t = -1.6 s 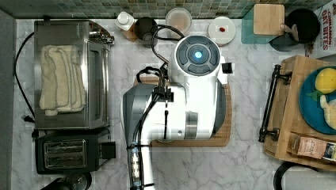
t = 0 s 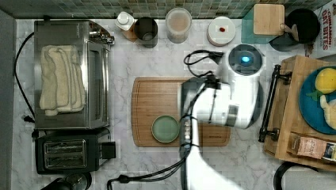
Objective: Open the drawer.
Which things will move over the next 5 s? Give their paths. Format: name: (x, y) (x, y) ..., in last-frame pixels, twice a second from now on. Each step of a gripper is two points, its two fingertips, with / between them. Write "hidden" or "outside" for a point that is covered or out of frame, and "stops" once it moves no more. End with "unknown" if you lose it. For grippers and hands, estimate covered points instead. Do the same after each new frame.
gripper: (237, 89)/(212, 85) (272, 92)/(248, 85) (285, 98)/(261, 90) (282, 95)/(258, 89) (277, 93)/(253, 87) (281, 92)/(257, 86) (285, 98)/(261, 91) (279, 99)/(257, 91) (272, 102)/(252, 95) (270, 108)/(250, 100) (268, 107)/(248, 98)

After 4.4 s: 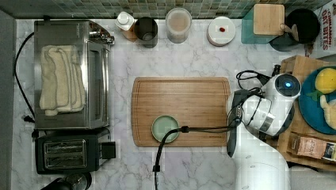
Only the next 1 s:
wooden drawer with black handle: (298, 110) (296, 109) (278, 105)
gripper: (270, 108)/(250, 101) (269, 107)/(249, 99) (250, 100)/(231, 91)

